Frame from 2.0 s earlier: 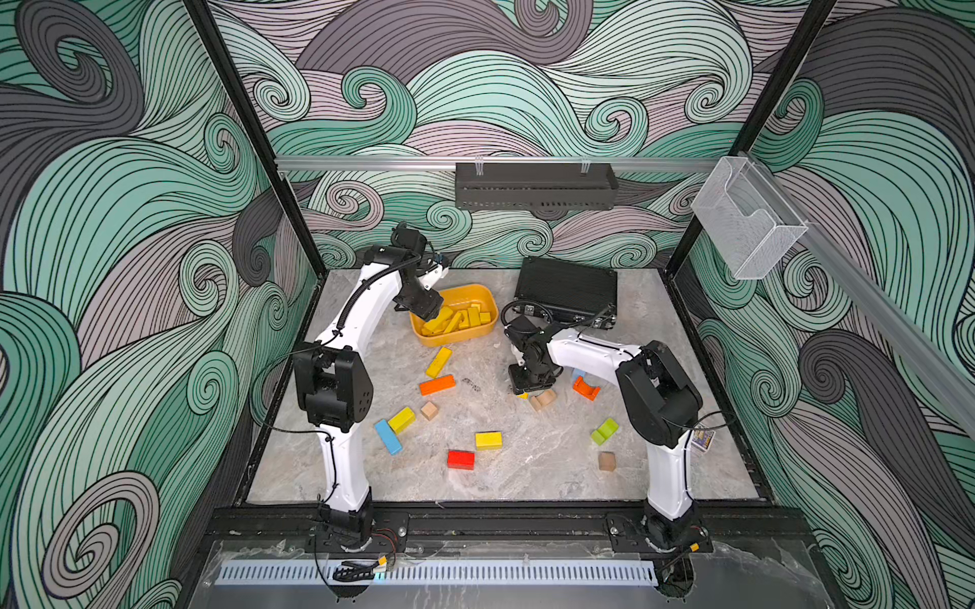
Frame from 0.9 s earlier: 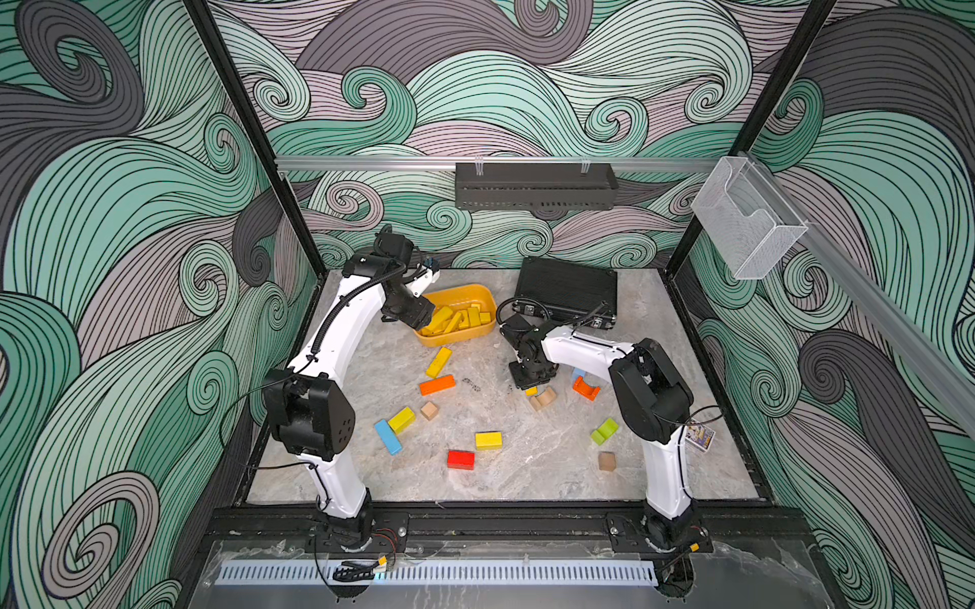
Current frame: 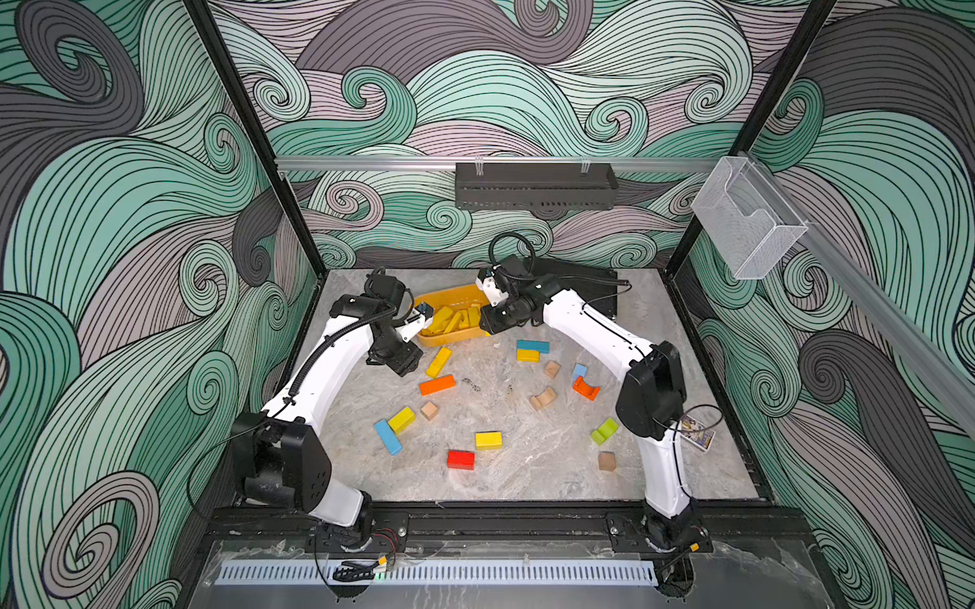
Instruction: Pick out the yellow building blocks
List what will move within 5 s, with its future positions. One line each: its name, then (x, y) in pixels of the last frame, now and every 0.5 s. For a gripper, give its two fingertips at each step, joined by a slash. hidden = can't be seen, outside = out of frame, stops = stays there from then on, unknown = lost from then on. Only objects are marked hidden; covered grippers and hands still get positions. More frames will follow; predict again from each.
long yellow block: (439, 361) (439, 361) (439, 361) (439, 361) (439, 361) (439, 361) (439, 361) (439, 361) (439, 361) (434, 365) (436, 335)
robot's left gripper: (394, 352)/(414, 368) (394, 357)/(413, 374) (401, 354)/(419, 370) (406, 351)/(426, 369) (424, 347)/(443, 360) (428, 355)/(446, 366) (430, 359)/(447, 369) (437, 358)/(447, 364) (437, 359)/(445, 364) (434, 361)/(443, 366) (436, 329)/(445, 335)
robot's right gripper: (483, 325)/(492, 322) (466, 310)/(474, 307) (467, 315)/(475, 311) (468, 315)/(480, 309) (521, 308)/(534, 304) (538, 335)/(551, 330) (546, 348)/(560, 344) stops

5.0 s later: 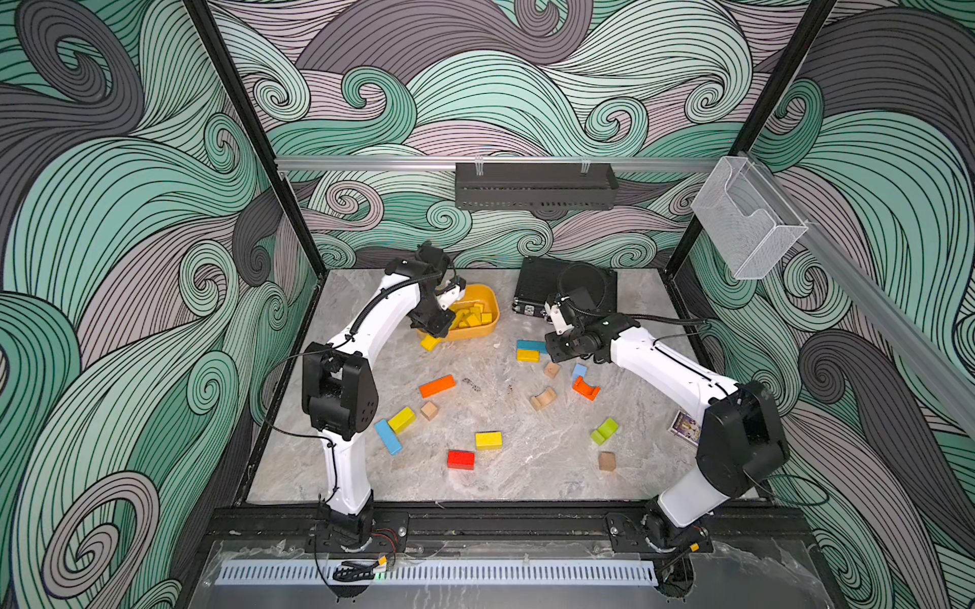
robot's left gripper: (436, 329)/(445, 335) (448, 310)/(456, 316) (449, 308)/(457, 314) (447, 305)/(458, 313) (441, 298)/(460, 312) (417, 287)/(440, 301) (402, 304)/(426, 317) (396, 306)/(424, 319) (383, 305)/(417, 321) (380, 313)/(413, 329) (377, 314)/(411, 330)
robot's right gripper: (547, 349)/(561, 345) (545, 355)/(558, 352) (542, 366)/(555, 363) (532, 354)/(546, 352) (529, 353)/(543, 351) (525, 355)/(539, 354) (515, 365)/(527, 364) (516, 357)/(530, 353) (512, 355)/(525, 349) (507, 364)/(519, 356) (513, 361)/(521, 356)

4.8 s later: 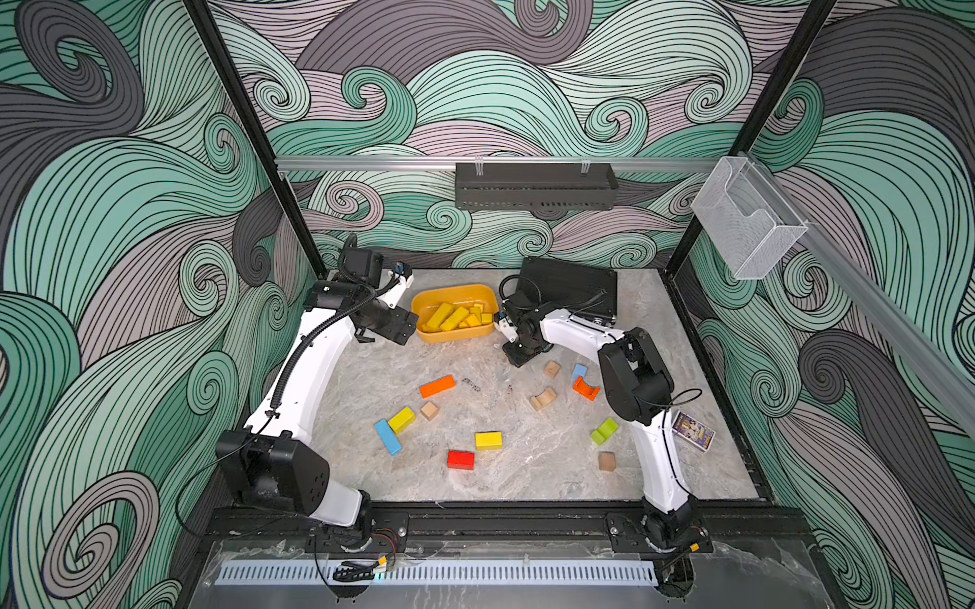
yellow rectangular block: hidden hidden (518, 352) hidden hidden hidden hidden (480, 317) stops
robot's left gripper: (379, 313)/(412, 329) (377, 320)/(411, 336) (374, 327)/(407, 341) (373, 336)/(406, 349) (374, 335)/(407, 349) (376, 338)/(408, 352) (373, 332)/(408, 344) (358, 328)/(394, 326) (364, 351)/(399, 351) stops
robot's right gripper: (512, 362)/(521, 356) (515, 364)/(522, 359) (512, 343)/(520, 339) (482, 312)/(489, 309) (471, 309)/(479, 306) (474, 317)/(483, 312) (471, 312)/(483, 305) (538, 274)/(560, 269) (599, 320)/(635, 323) (621, 355)/(657, 363) (602, 347)/(638, 347)

